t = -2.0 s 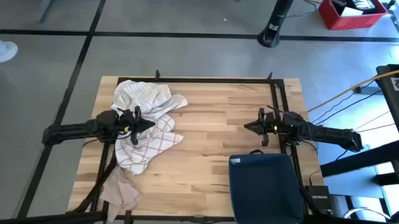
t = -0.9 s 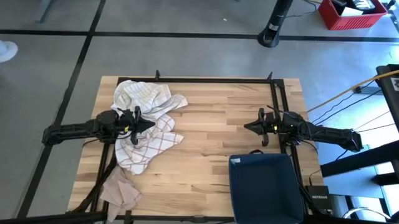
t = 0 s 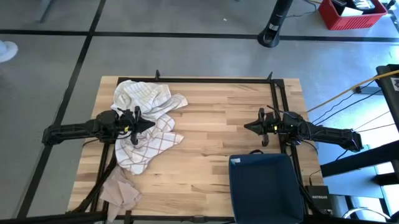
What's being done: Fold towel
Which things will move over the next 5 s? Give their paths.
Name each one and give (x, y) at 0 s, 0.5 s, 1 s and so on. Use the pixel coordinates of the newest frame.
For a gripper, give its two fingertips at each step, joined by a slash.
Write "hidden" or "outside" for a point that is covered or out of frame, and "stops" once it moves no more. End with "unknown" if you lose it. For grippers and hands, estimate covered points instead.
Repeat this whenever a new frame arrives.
white checkered towel: (145, 143) (145, 143) (145, 143) (145, 143) (145, 143) (145, 143) (145, 143) (147, 143) (159, 139) (180, 131) (183, 128)
robot's left gripper: (155, 125)/(155, 125) (155, 125)/(155, 125) (150, 118)/(150, 118) (150, 115)/(150, 115) (160, 106)/(160, 106) (167, 123)/(167, 123) (156, 132)/(158, 137) (158, 136)/(159, 138) (170, 125)/(171, 125) (187, 112)/(187, 113) (191, 106)/(191, 107)
robot's right gripper: (244, 127)/(244, 127) (244, 127)/(244, 127) (244, 127)/(244, 127) (244, 127)/(244, 126) (247, 111)/(247, 111) (247, 111)/(247, 111) (246, 113)/(246, 113) (246, 113)/(246, 113) (248, 108)/(248, 108) (231, 109)/(232, 106) (216, 116)/(217, 109)

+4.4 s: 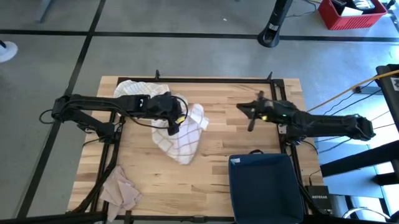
white checkered towel: (180, 132) (182, 129) (185, 126) (188, 124) (188, 125) (191, 127) (194, 128) (194, 129) (195, 129) (193, 130) (189, 131)
robot's left gripper: (185, 114)/(185, 114) (190, 107)/(190, 107) (192, 105)/(192, 105) (192, 105)/(193, 105) (192, 105)/(192, 106) (190, 106)/(190, 107) (188, 104)/(190, 109) (189, 117)/(187, 123) (186, 119)/(185, 123) (180, 113)/(180, 113) (168, 149)/(168, 149)
robot's right gripper: (235, 107)/(236, 105) (219, 117)/(220, 110) (210, 113)/(211, 107) (203, 108)/(205, 102) (205, 110)/(207, 106) (219, 111)/(219, 111) (236, 121)/(236, 121) (234, 123)/(234, 123) (233, 123)/(233, 123) (230, 122)/(230, 122) (217, 130)/(217, 130)

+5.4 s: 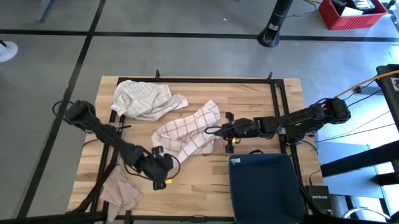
white checkered towel: (186, 133) (186, 134) (187, 134) (187, 134) (186, 134) (185, 136) (183, 137) stops
robot's left gripper: (170, 169)/(170, 170) (158, 151)/(158, 158) (162, 145)/(164, 151) (161, 150)/(161, 154) (161, 153)/(161, 153) (154, 150)/(154, 150) (143, 160)/(143, 160) (152, 160)/(153, 165) (155, 158)/(155, 163) (156, 159)/(156, 161) (152, 141)/(152, 141)

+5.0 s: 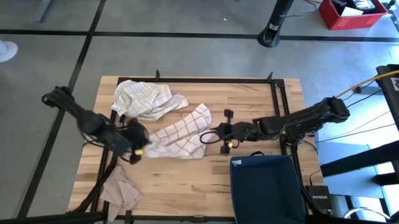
white checkered towel: (181, 136) (183, 109) (183, 87) (179, 82) (178, 58) (178, 72) (178, 86) (179, 117) (181, 144) (183, 152) (185, 157)
robot's left gripper: (152, 141)/(152, 141) (127, 82)/(127, 83) (99, 46)/(99, 46) (106, 45)/(106, 45) (98, 18)/(98, 18) (88, 8)/(88, 8) (116, 70)/(116, 70) (139, 127)/(139, 127) (127, 170)/(127, 170) (139, 188)/(139, 188) (147, 181)/(147, 183)
robot's right gripper: (209, 130)/(209, 130) (228, 83)/(228, 83) (250, 39)/(250, 39) (238, 32)/(238, 32) outside outside (248, 54)/(248, 54) (231, 106)/(231, 106) (210, 148)/(210, 148) (205, 181)/(205, 181) (203, 185)/(203, 183)

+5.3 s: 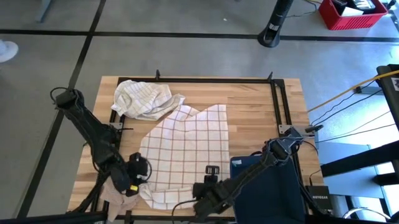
robot's left gripper: (147, 176)/(147, 182) (154, 126)/(157, 131) (156, 115)/(159, 118) (174, 135)/(175, 138) (167, 121)/(169, 123) (169, 133)/(170, 134) (176, 151)/(177, 153) (165, 127)/(167, 129) (158, 130)/(162, 134) (160, 131)/(161, 131) (151, 109)/(151, 109)
robot's right gripper: (205, 188)/(206, 180) (191, 162)/(192, 150) (200, 148)/(201, 139) (198, 147)/(200, 138) (202, 148)/(204, 138) (196, 151)/(198, 141) stops

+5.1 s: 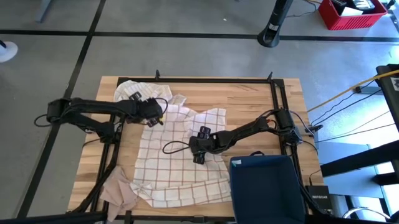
robot's left gripper: (149, 105)/(149, 105) (143, 98)/(145, 99) (156, 101)/(160, 106) (156, 146)/(156, 152) (139, 181)/(138, 188) (138, 185)/(137, 191) (138, 170)/(139, 170) (137, 174)/(137, 174) (140, 175)/(139, 184) (139, 182)/(136, 190) (140, 175)/(140, 175)
robot's right gripper: (194, 151)/(196, 142) (194, 151)/(196, 142) (195, 150)/(197, 141) (196, 168)/(196, 156) (200, 191)/(198, 179) (206, 192)/(204, 181) (214, 195)/(211, 185) (215, 192)/(212, 183) stops

